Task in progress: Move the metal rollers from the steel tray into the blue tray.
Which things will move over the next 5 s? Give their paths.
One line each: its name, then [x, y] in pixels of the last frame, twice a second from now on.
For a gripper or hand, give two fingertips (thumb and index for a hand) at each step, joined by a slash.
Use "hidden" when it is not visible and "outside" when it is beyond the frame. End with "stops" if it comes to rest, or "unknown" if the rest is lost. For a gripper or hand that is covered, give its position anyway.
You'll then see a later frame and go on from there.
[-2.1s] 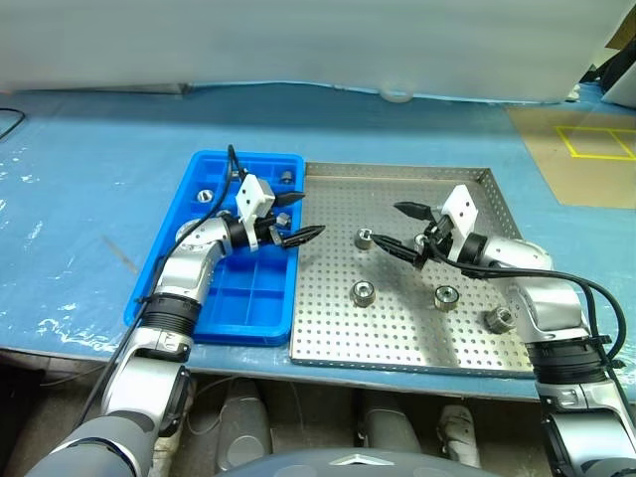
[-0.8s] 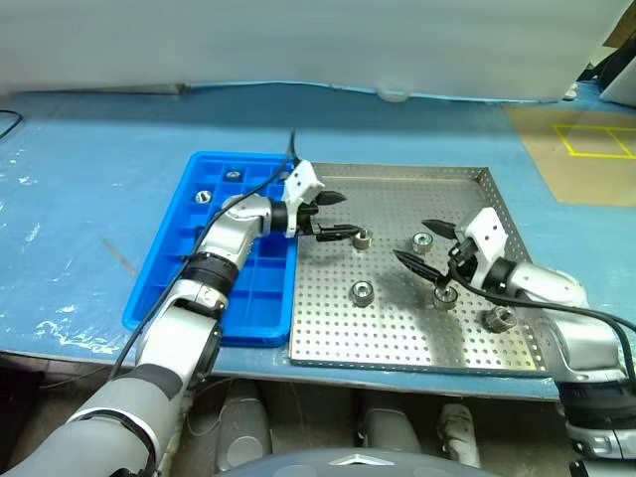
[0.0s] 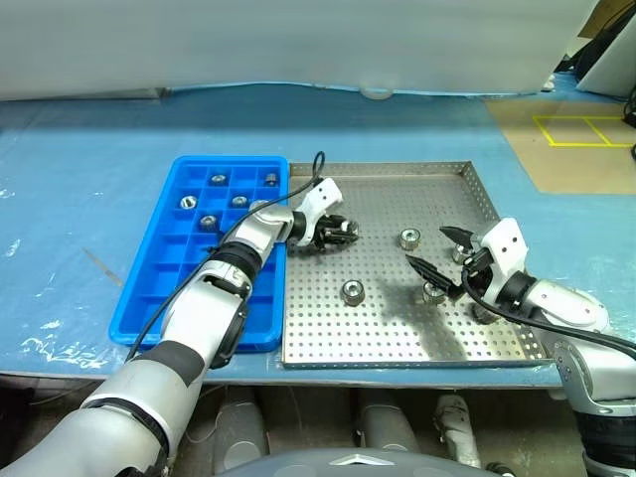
metal roller: [350, 230] [263, 185] [201, 216] [211, 232] [190, 241] [175, 249] [167, 254] [193, 240] [203, 236] stops
metal roller: [353, 292] [360, 294] [379, 299] [379, 299] [365, 294] [351, 292] [368, 241] [259, 210] [211, 240] [192, 264] hidden
metal roller: [409, 238] [418, 243] [441, 254] [441, 254] [424, 245] [408, 238] [402, 236] hidden hidden hidden hidden
metal roller: [433, 292] [443, 298] [464, 311] [464, 311] [447, 299] [432, 291] [426, 289] [451, 302] hidden hidden [460, 308]
blue compartment tray: [213, 251] [223, 248] [251, 242] [251, 242] [229, 247] [212, 252] [206, 254] [233, 246] [244, 244] stops
left gripper: [349, 222]/[358, 236] [252, 183]/[278, 185] [189, 214]/[213, 214] [193, 207]/[237, 207] [347, 212]/[360, 248] [366, 275]/[358, 314] [377, 234]/[379, 251] [255, 200]/[274, 213] [208, 229]/[227, 238] [186, 245]/[217, 253] [210, 218]/[251, 228]
right gripper: [439, 229]/[405, 255] [366, 194]/[346, 227] [341, 203]/[327, 238] [354, 209]/[337, 242] [421, 236]/[399, 267] [454, 259]/[422, 288] [432, 240]/[402, 268] [345, 209]/[331, 243] [326, 216]/[315, 252] [325, 224]/[315, 260] [337, 225]/[324, 260]

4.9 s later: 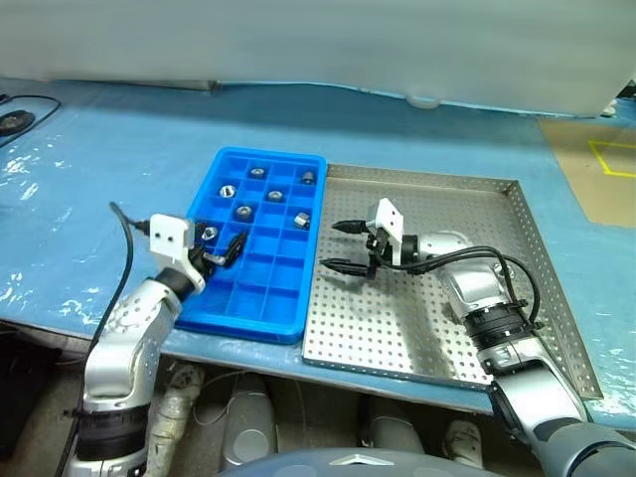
metal roller: [210, 234] [199, 237] [197, 237] [199, 236] [201, 236] [194, 239] [177, 247] [161, 258] [138, 271] hidden hidden
metal roller: hidden hidden [189, 262] [191, 262] [193, 261] hidden [169, 274] [154, 286] [133, 300] [121, 311] hidden
metal roller: hidden hidden hidden hidden hidden hidden [411, 239] [398, 236] [379, 232] hidden hidden
metal roller: [462, 310] [454, 303] [452, 301] [453, 302] [454, 303] [448, 299] [435, 292] [423, 287] [406, 280] [396, 274] [397, 273]
blue compartment tray: [250, 243] [238, 244] [235, 244] [237, 243] [239, 243] [232, 245] [216, 251] [200, 257] [180, 267] [167, 276] [168, 276]
left gripper: [203, 224]/[245, 233] [210, 205]/[248, 216] [196, 203]/[232, 217] [218, 205]/[245, 224] [239, 207]/[258, 232] [326, 189]/[348, 215] [376, 207]/[399, 235] [379, 209]/[407, 233] [370, 225]/[397, 244] [360, 220]/[387, 239] [361, 219]/[385, 235]
right gripper: [331, 226]/[319, 261] [344, 223]/[329, 257] [337, 221]/[322, 256] [338, 223]/[324, 258] [340, 225]/[325, 260] [400, 207]/[375, 235] [481, 217]/[442, 238] [534, 227]/[483, 242] [546, 232]/[489, 244] [544, 231]/[488, 244] [536, 227]/[481, 241]
human hand: outside outside outside outside outside outside outside outside [606, 48]/[576, 72] [207, 270]/[186, 263] [141, 288]/[119, 279]

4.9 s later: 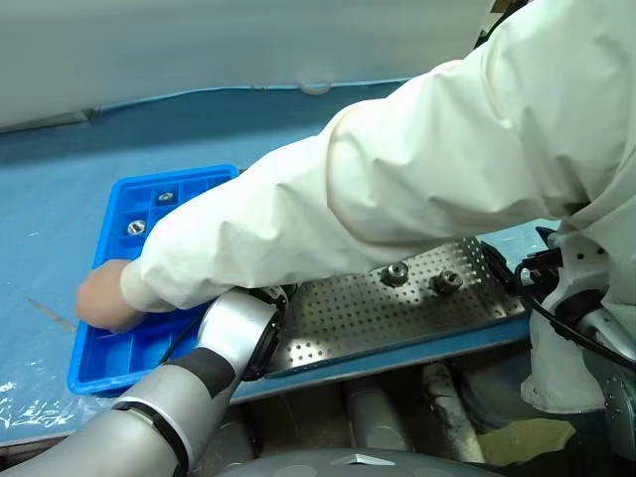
metal roller: hidden [127, 280] [127, 280] [130, 279] hidden [216, 232] [217, 231] [221, 227] hidden [185, 225] [176, 231]
metal roller: hidden [252, 81] [368, 188] [394, 211] hidden hidden hidden hidden hidden hidden hidden
metal roller: hidden [366, 230] [367, 230] [359, 211] [284, 206] [219, 259] [188, 283] [191, 290] hidden [161, 281] [154, 287]
metal roller: [396, 273] [398, 273] [399, 273] [400, 274] [445, 297] hidden hidden hidden [461, 293] [445, 288] [434, 284]
blue compartment tray: [168, 276] [169, 276] [169, 276] [171, 275] [223, 252] [253, 243] [259, 242] [263, 240] [257, 227] [230, 231] [215, 236]
left gripper: [361, 219]/[386, 236] [363, 219]/[385, 234] [365, 220]/[387, 234] [366, 199]/[382, 211] [291, 190]/[306, 203] [220, 243]/[241, 252] [184, 268]/[210, 273] [186, 259]/[226, 270] [254, 215]/[285, 240] [312, 204]/[334, 234] [371, 213]/[389, 245]
right gripper: [537, 228]/[481, 241] [534, 226]/[479, 241] [526, 226]/[473, 241] [470, 214]/[429, 236] [378, 189]/[352, 218] [329, 189]/[311, 222] [315, 197]/[303, 232] [317, 200]/[307, 235] [348, 208]/[337, 243] [396, 202]/[372, 230] [451, 218]/[416, 239]
human hand: [117, 330]/[95, 320] [237, 121]/[214, 113] [373, 182]/[358, 176] [448, 182]/[436, 179] outside outside outside outside outside outside outside

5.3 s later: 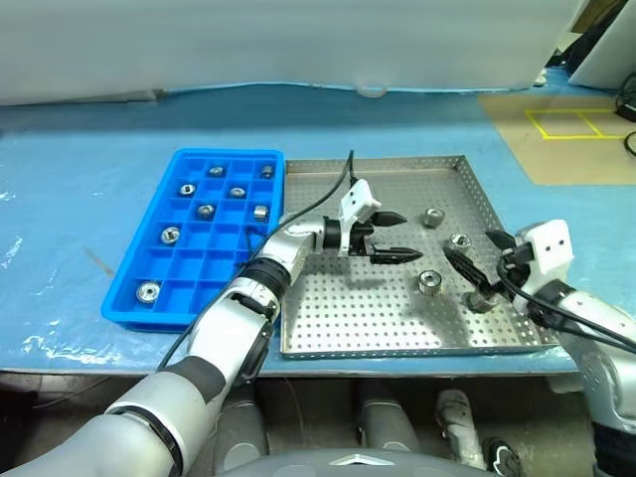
metal roller: [170, 236] [152, 245] [127, 263] [93, 288] [96, 288] [136, 262] hidden hidden hidden hidden [200, 223]
metal roller: [433, 217] [417, 213] [394, 207] [361, 199] [365, 200] [402, 210] hidden hidden hidden hidden [464, 231]
metal roller: [148, 292] [131, 306] [110, 329] [82, 360] [85, 359] [120, 328] hidden hidden hidden hidden hidden
metal roller: [429, 282] [417, 278] [399, 274] [374, 266] [361, 234] [324, 208] [280, 212] [242, 232] [229, 244] [251, 234] [263, 214]
blue compartment tray: [208, 238] [189, 247] [165, 260] [134, 280] [137, 280] [175, 260] [211, 244] [236, 237] [248, 233] [245, 233] [236, 234]
left gripper: [407, 220]/[423, 254] [416, 240]/[425, 278] [413, 256]/[416, 291] [404, 259]/[407, 281] [397, 223]/[404, 238] [361, 186]/[372, 199] [308, 186]/[323, 197] [254, 207]/[273, 215] [230, 215]/[257, 226] [253, 202]/[288, 217] [280, 181]/[306, 196]
right gripper: [485, 233]/[443, 248] [473, 266]/[432, 282] [475, 283]/[433, 299] [482, 282]/[438, 301] [440, 253]/[404, 276] [392, 230]/[367, 259] [355, 220]/[339, 253] [327, 219]/[317, 255] [319, 219]/[312, 255] [347, 214]/[333, 247] [369, 210]/[349, 238]

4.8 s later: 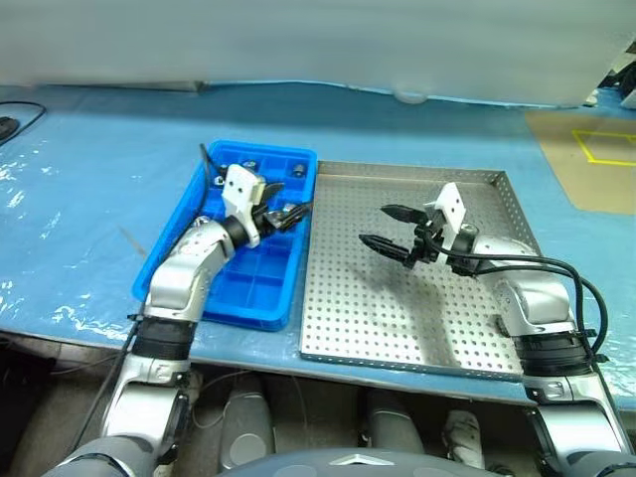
metal roller: [202, 223] [197, 225] [198, 225] [198, 225] hidden [205, 220] [221, 213] [227, 211] [220, 212] [181, 229] [154, 244]
metal roller: [467, 232] [460, 230] [462, 231] [462, 231] [463, 231] [469, 235] [484, 243] [491, 246] [482, 241] hidden [415, 215]
metal roller: hidden hidden hidden hidden hidden [179, 272] [194, 261] [200, 258] hidden [157, 283] [133, 305]
metal roller: [269, 217] [252, 211] [300, 221] [306, 219] [284, 206] [262, 223] [229, 242] [240, 241] hidden hidden [176, 273]
blue compartment tray: [238, 234] [233, 235] [235, 235] [235, 235] [235, 234] [241, 232] [256, 227] [262, 225] [254, 226] [218, 236] [191, 247]
left gripper: [284, 184]/[311, 205] [274, 178]/[299, 183] [314, 185]/[324, 185] [319, 179]/[328, 179] [214, 132]/[222, 129] [170, 149]/[183, 148] [151, 201]/[189, 211] [172, 214]/[207, 230] [259, 210]/[284, 231] [339, 203]/[358, 228] [404, 209]/[422, 237]
right gripper: [381, 208]/[359, 236] [353, 213]/[334, 241] [315, 204]/[297, 234] [307, 213]/[298, 225] [287, 198]/[280, 209] [265, 215]/[256, 228] [231, 234]/[223, 248] [243, 219]/[231, 244] [310, 181]/[289, 208] [430, 187]/[396, 205] [514, 217]/[465, 229]

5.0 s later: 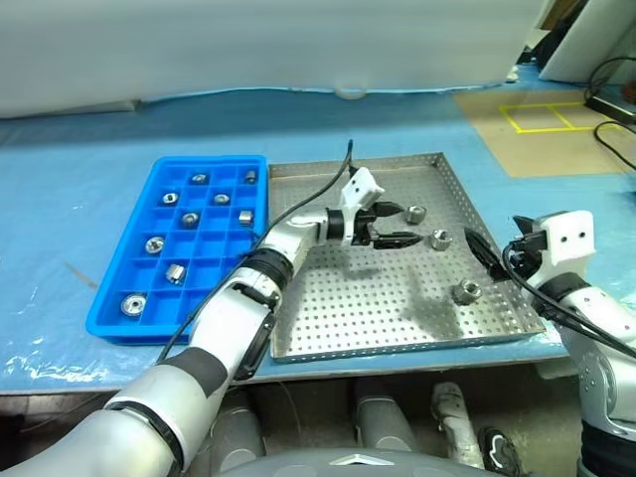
metal roller: [154, 244] [106, 278] [69, 311] [54, 325] [53, 327] [73, 311] [100, 286] hidden hidden hidden [200, 227]
metal roller: [415, 215] hidden hidden hidden hidden hidden [314, 157] [249, 185] [261, 212] [255, 231] hidden
metal roller: [133, 305] [93, 347] [62, 388] [50, 405] [50, 406] [66, 387] [89, 360] hidden hidden hidden [174, 279]
metal roller: [176, 273] [135, 306] [103, 336] [92, 349] [91, 351] [108, 336] [150, 303] [237, 250] hidden hidden hidden
blue compartment tray: [191, 247] [147, 273] [113, 297] [101, 309] [100, 310] [117, 298] [161, 271] [257, 233] [243, 235] [246, 234] [237, 236]
left gripper: [404, 209]/[422, 237] [379, 188]/[404, 206] [345, 179]/[374, 194] [316, 184]/[355, 194] [320, 190]/[339, 200] [334, 169]/[352, 178] [309, 149]/[327, 157] [241, 176]/[265, 189] [250, 204]/[274, 218] [237, 209]/[276, 222] [323, 188]/[349, 216]
right gripper: [514, 217]/[465, 229] [549, 233]/[494, 242] [579, 266]/[520, 268] [590, 277]/[526, 275] [594, 271]/[529, 271] [513, 226]/[463, 237] [429, 190]/[393, 210] [346, 184]/[328, 215] [351, 194]/[330, 223] [357, 187]/[334, 215] [467, 192]/[428, 200]

